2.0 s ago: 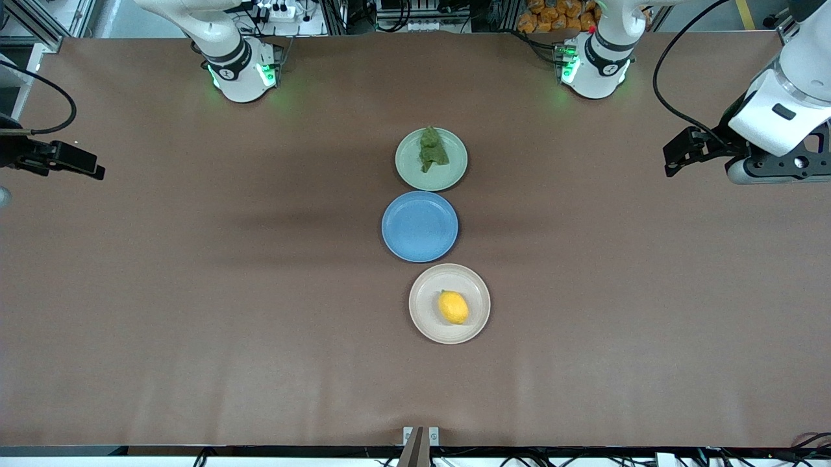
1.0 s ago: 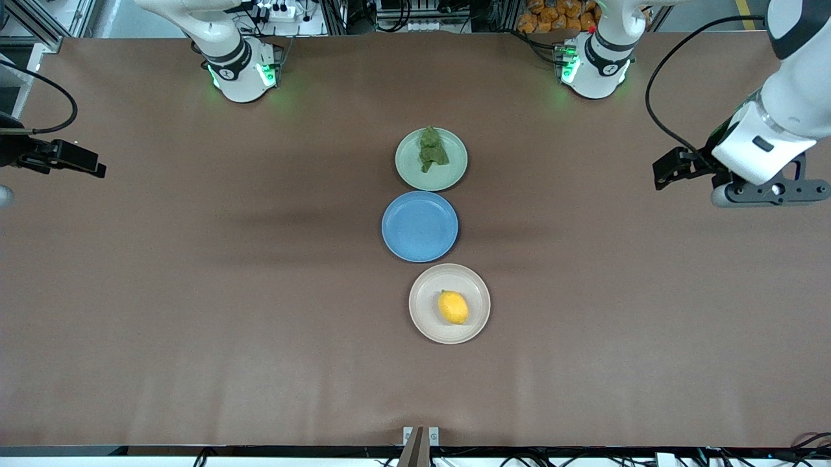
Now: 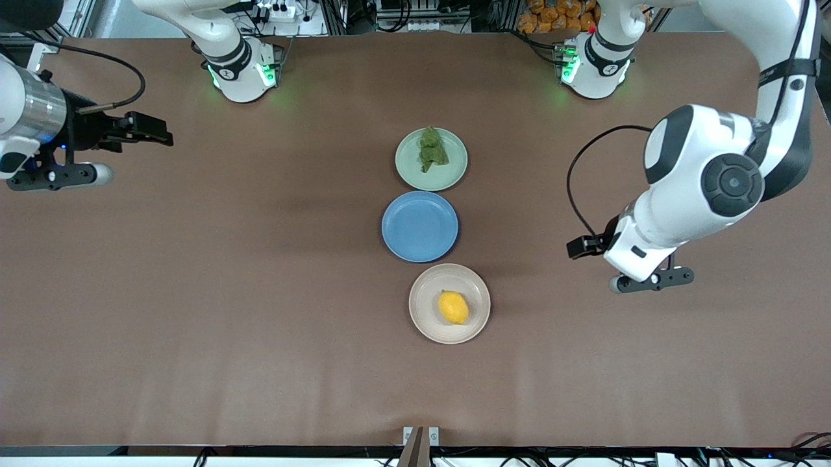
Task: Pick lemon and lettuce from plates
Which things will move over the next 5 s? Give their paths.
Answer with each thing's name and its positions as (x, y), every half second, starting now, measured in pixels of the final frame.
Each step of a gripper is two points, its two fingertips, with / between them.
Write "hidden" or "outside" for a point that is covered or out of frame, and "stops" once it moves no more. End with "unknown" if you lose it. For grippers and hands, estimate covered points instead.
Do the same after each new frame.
yellow lemon: (453, 307) (453, 307) (453, 307) (453, 307) (453, 307) (454, 309) (459, 310) (476, 317) (509, 301) (560, 288) (598, 281)
robot's left gripper: (574, 255)/(616, 249) (535, 281)/(572, 268) (516, 292)/(552, 279) (465, 313)/(498, 304) (449, 315)/(480, 307) (442, 310)/(472, 304) (446, 314)/(467, 309) (461, 323)/(483, 317) (495, 311)/(518, 302) (547, 299)/(570, 288) (595, 290)/(619, 280)
robot's right gripper: (123, 146)/(170, 140) (177, 138)/(224, 126) (229, 142)/(275, 127) (271, 148)/(316, 132) (316, 152)/(360, 139) (350, 152)/(392, 144) (386, 149)/(424, 144) (400, 149)/(436, 146) (410, 147)/(443, 145) (415, 153)/(447, 152) (421, 155)/(451, 155)

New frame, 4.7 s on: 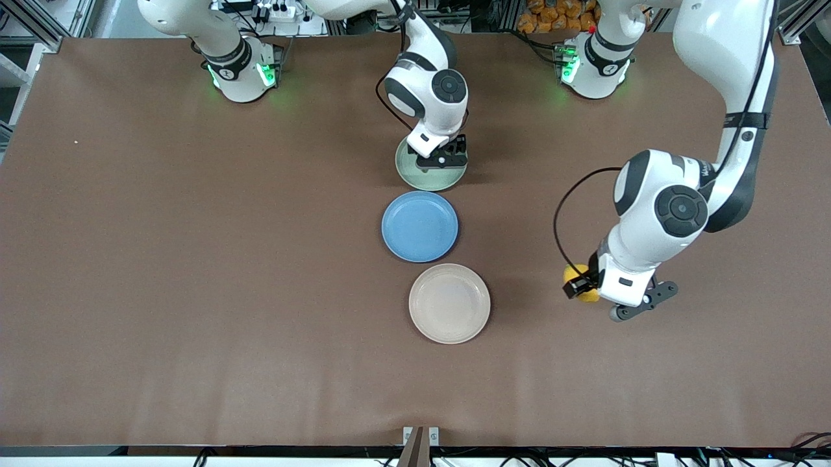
yellow lemon: (583, 283) (609, 279) (608, 281) (602, 284) stops
green lettuce leaf: (432, 149) (432, 149) (432, 149) (432, 149) (432, 149) hidden hidden hidden (252, 231) (217, 243) (203, 249)
robot's left gripper: (571, 294)/(595, 282) (601, 289)/(625, 281) (592, 289)/(620, 279) (590, 286)/(623, 275) (604, 268)/(638, 256) (613, 247)/(648, 234) (617, 220)/(652, 206) (626, 229)/(662, 214) (639, 226)/(680, 215) (654, 199)/(703, 192) (668, 180)/(721, 174)
robot's right gripper: (419, 156)/(450, 155) (421, 154)/(451, 153) (426, 154)/(449, 153) (430, 152)/(434, 152) (429, 153)/(432, 153) (428, 155)/(429, 155) (406, 166)/(407, 166) (355, 197)/(356, 197) (278, 224)/(280, 224) (222, 237)/(223, 237) (197, 251)/(199, 251)

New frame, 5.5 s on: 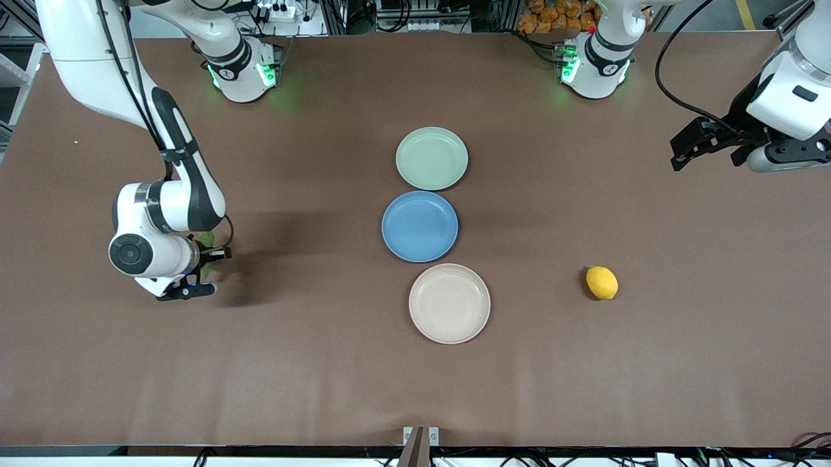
robot's right gripper: (209, 257)/(211, 256) (210, 255)/(214, 254) (193, 262)/(215, 259) (176, 262)/(212, 258) (153, 246)/(192, 244) (130, 221)/(172, 219) (103, 194)/(148, 193) (66, 181)/(116, 180) (43, 180)/(97, 179) (37, 179)/(91, 179) (33, 179)/(88, 179)

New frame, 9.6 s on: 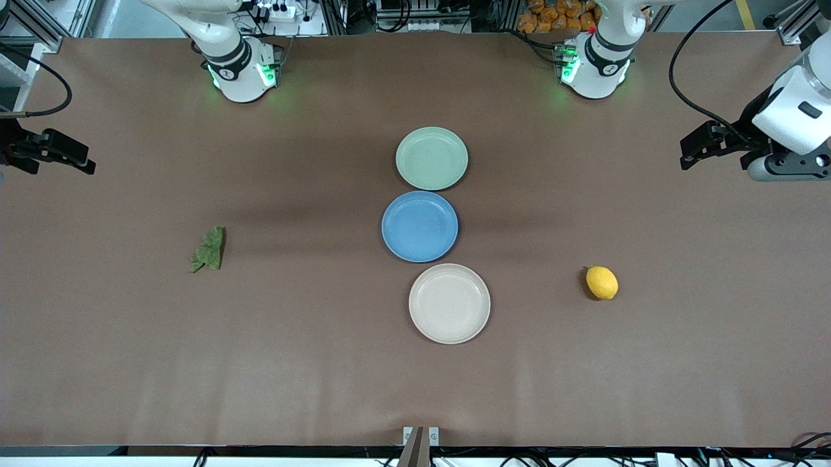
robot's right gripper: (40, 169)/(92, 170) (40, 169)/(93, 170) (40, 169)/(93, 170) (40, 169)/(92, 170) (40, 169)/(92, 170) (45, 170)/(97, 170) (61, 171)/(115, 167) (75, 174)/(126, 169) (80, 176)/(130, 170) (84, 180)/(134, 174) (90, 187)/(138, 181)

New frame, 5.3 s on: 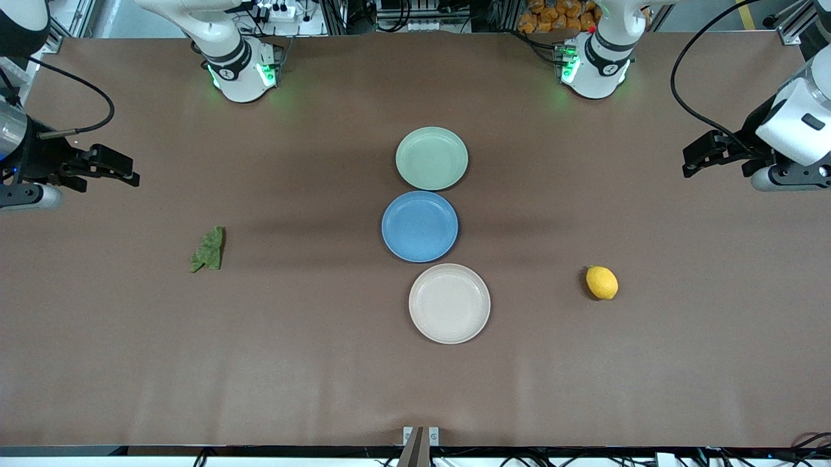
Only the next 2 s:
robot's right gripper: (88, 187)/(136, 182) (86, 186)/(135, 181) (78, 185)/(128, 181) (61, 188)/(115, 187) (37, 185)/(89, 190)

